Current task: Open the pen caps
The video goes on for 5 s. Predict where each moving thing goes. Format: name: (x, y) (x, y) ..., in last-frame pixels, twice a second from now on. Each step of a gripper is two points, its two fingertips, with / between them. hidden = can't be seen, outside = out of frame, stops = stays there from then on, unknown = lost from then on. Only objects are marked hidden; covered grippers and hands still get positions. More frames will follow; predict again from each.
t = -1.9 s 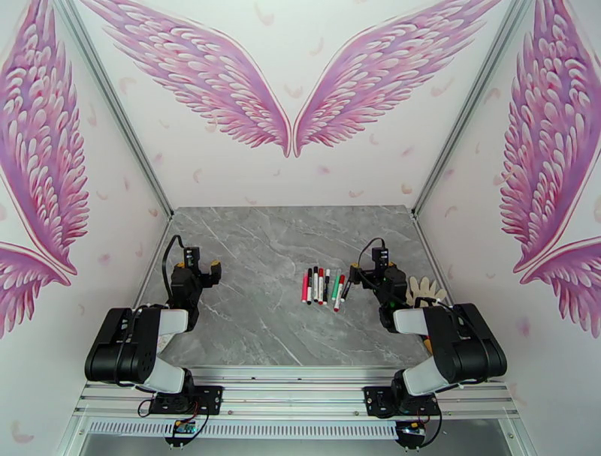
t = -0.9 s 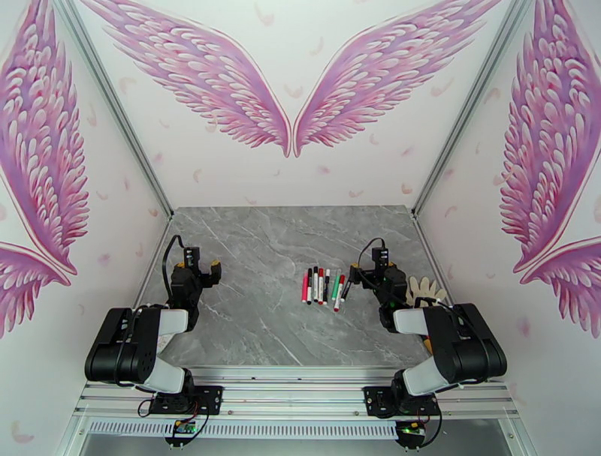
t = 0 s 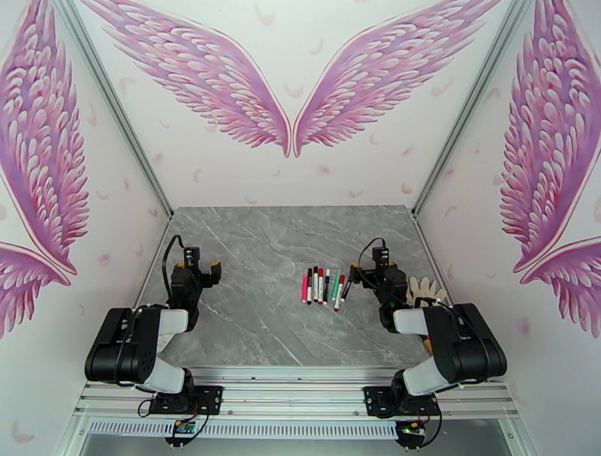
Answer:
left gripper: (179, 264)/(215, 263) (178, 260)/(215, 257) (182, 250)/(222, 247) (222, 251)/(261, 251) (257, 261)/(290, 262) (281, 271)/(306, 272) (288, 278)/(307, 278) (291, 282)/(306, 282) (291, 283)/(304, 285) (292, 285)/(301, 288) (290, 288)/(298, 290)
right gripper: (355, 265)/(392, 264) (357, 261)/(395, 260) (362, 252)/(403, 254) (366, 259)/(405, 269) (362, 272)/(398, 286) (358, 281)/(393, 296) (357, 282)/(392, 297) (357, 283)/(391, 298) (356, 284)/(390, 299) (356, 284)/(390, 299) (353, 285)/(384, 300)

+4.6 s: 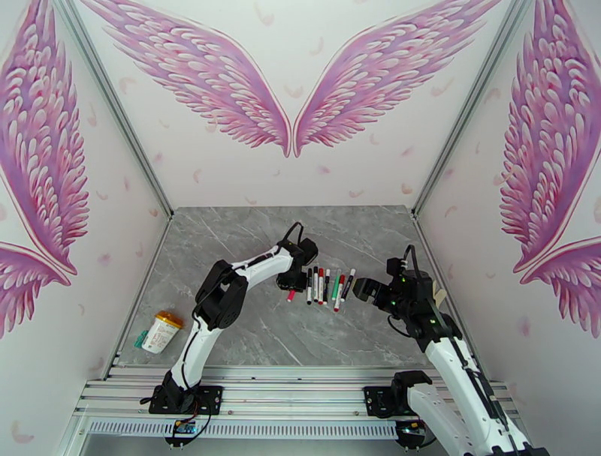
pink highlighter: (296, 287) (294, 288) (290, 291) (285, 300) (289, 305) (293, 309) stops
translucent pink cap: hidden hidden hidden (289, 282) (296, 287) (301, 291) hidden hidden hidden hidden hidden
left gripper: (292, 286)/(300, 288) (289, 289)/(298, 291) (286, 293)/(294, 294) (280, 301)/(287, 303) (285, 306)/(292, 308) (289, 310)/(296, 313) stops
right gripper: (356, 284)/(390, 299) (352, 285)/(383, 300) (345, 286)/(373, 301) (330, 289)/(349, 304) (315, 284)/(331, 300) (303, 281)/(315, 296) (301, 285)/(310, 294) stops

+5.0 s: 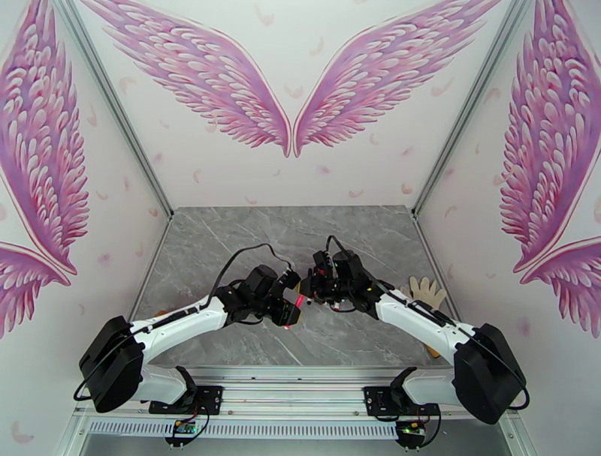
pink highlighter: (295, 310) (297, 311) (296, 316) (274, 313) (257, 315) (257, 316) (253, 318) (245, 323) (238, 329) stops
left gripper: (289, 312)/(299, 316) (291, 312)/(300, 316) (290, 319)/(300, 323) (269, 317)/(278, 320) (253, 319)/(263, 321) (253, 320)/(263, 322) (248, 322)/(258, 324) (240, 327)/(250, 328) (234, 334)/(242, 334) (233, 338)/(241, 339) (231, 338)/(244, 339)
right gripper: (301, 287)/(309, 293) (304, 283)/(312, 289) (311, 276)/(318, 281) (320, 302)/(326, 307) (332, 327)/(339, 330) (334, 334)/(342, 336) (330, 333)/(346, 336) (321, 328)/(346, 332) (313, 322)/(342, 326) stops

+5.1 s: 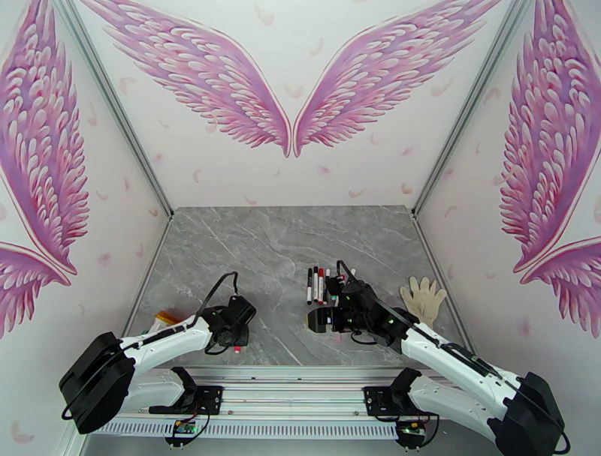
black and white marker: (309, 287) (309, 287) (309, 287) (309, 287) (309, 287) (309, 287) (308, 287) (303, 287) (298, 288) (295, 292) (290, 298)
left gripper: (230, 338)/(245, 339) (228, 337)/(245, 338) (231, 320)/(252, 322) (251, 297)/(272, 298) (273, 286)/(293, 287) (292, 285)/(310, 286) (297, 286)/(312, 288) (296, 287)/(307, 290) (294, 289)/(302, 292) (290, 293)/(298, 296) (285, 300)/(293, 303)
right gripper: (309, 320)/(339, 325) (310, 320)/(340, 325) (312, 318)/(343, 323) (316, 317)/(348, 322) (319, 317)/(351, 322) (321, 318)/(353, 324) (322, 319)/(354, 325) (323, 321)/(355, 327) (323, 321)/(355, 327) (320, 316)/(350, 323) (314, 305)/(339, 314)

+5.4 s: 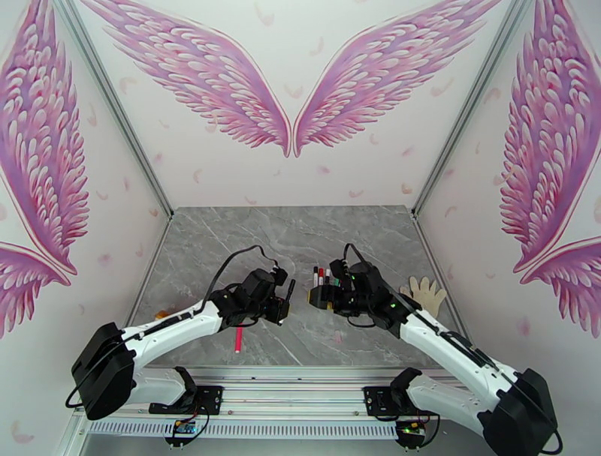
black and white marker: (286, 303) (294, 307) (295, 308) (295, 308) (296, 309) (296, 309) (296, 308) (297, 308) (300, 308) (304, 310) (306, 309)
black marker cap: (292, 285) (300, 288) (301, 289) (302, 289) (302, 290) (303, 290) (303, 289) (303, 289) hidden hidden hidden
left gripper: (281, 306)/(289, 309) (287, 311)/(296, 313) (288, 311)/(297, 314) (289, 312)/(297, 315) (289, 312)/(298, 315) (289, 312)/(298, 315) (290, 311)/(299, 314) (292, 310)/(302, 314) (295, 311)/(306, 315) (299, 312)/(309, 315) (301, 311)/(310, 314)
right gripper: (309, 296)/(331, 307) (304, 280)/(321, 295) (302, 281)/(316, 294) (299, 283)/(311, 294) (298, 284)/(308, 294) (298, 285)/(308, 294) (298, 285)/(308, 292) (300, 286)/(309, 292) (304, 285)/(312, 291) (308, 285)/(316, 292) (310, 284)/(319, 291)

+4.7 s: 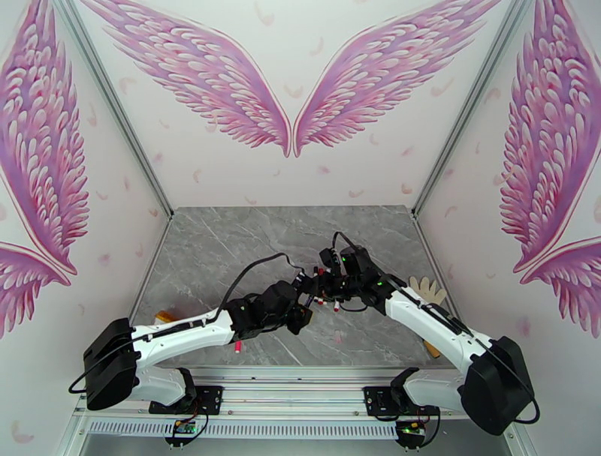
black and white marker: (305, 311) (306, 307) (308, 308) (309, 309) (304, 314) (297, 320) (287, 314) (283, 310) (282, 309) stops
left gripper: (300, 312)/(310, 316) (301, 310)/(311, 313) (303, 310)/(312, 314) (304, 311)/(313, 315) (299, 316)/(308, 320) (292, 322)/(302, 325) (282, 316)/(292, 320) (278, 312)/(288, 316) (277, 311)/(287, 315) stops
right gripper: (310, 286)/(318, 293) (311, 283)/(319, 290) (312, 284)/(321, 291) (313, 284)/(322, 290) (316, 275)/(324, 282) (320, 265)/(326, 271) (329, 285)/(336, 290) (342, 313)/(349, 317) (342, 325)/(348, 328) (340, 328)/(347, 331) (340, 329)/(347, 332)

